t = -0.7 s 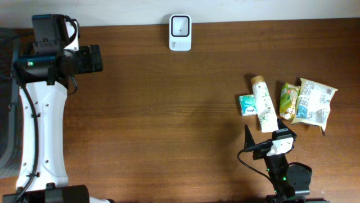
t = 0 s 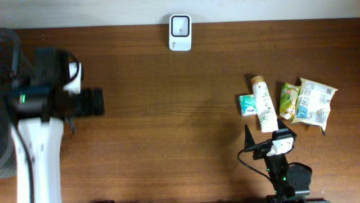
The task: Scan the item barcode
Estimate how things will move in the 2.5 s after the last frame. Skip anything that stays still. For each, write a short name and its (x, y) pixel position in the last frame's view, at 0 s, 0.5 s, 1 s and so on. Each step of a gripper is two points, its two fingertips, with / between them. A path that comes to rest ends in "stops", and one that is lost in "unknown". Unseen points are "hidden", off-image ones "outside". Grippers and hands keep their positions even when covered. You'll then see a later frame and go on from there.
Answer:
robot's left gripper: (66, 105)/(101, 102) (86, 119)/(117, 120) (90, 126)/(121, 127) (85, 128)/(117, 128) stops

